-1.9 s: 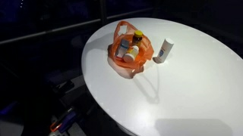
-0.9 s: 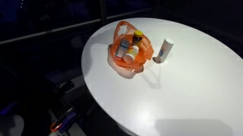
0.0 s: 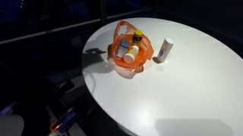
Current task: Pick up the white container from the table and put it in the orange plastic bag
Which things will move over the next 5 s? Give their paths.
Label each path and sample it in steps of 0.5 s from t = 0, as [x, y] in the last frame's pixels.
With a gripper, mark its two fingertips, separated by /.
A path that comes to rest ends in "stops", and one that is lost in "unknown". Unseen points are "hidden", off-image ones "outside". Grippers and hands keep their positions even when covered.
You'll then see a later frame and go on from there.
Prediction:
white container with blue label: [165, 51] [165, 51] [165, 51] [165, 51] [165, 51] [165, 50] [169, 48] [173, 46] [167, 38] [161, 29] [155, 20]
black robot gripper: outside [153, 15]/[140, 6] [155, 25]/[141, 12] [161, 32]/[148, 21] [167, 40]/[155, 30] [173, 47]/[163, 38] [178, 43]/[170, 36] [184, 39]/[178, 33] [179, 30]/[173, 24] [173, 19]/[166, 13] [167, 9]/[160, 3]

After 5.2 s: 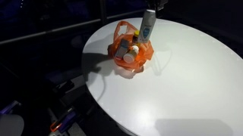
white container with blue label: [147, 26] [138, 39] [139, 42] [141, 44] [143, 46] [143, 48] [142, 49] [142, 50] stops
black robot gripper: [158, 17]/[151, 11] [149, 31]/[144, 26] [151, 34]/[145, 29] [153, 37]/[147, 32] [154, 40]/[148, 35] [153, 42]/[147, 37] [153, 43]/[147, 38] [154, 43]/[146, 37] [156, 41]/[144, 32] [153, 37]/[138, 28] [150, 31]/[132, 21]

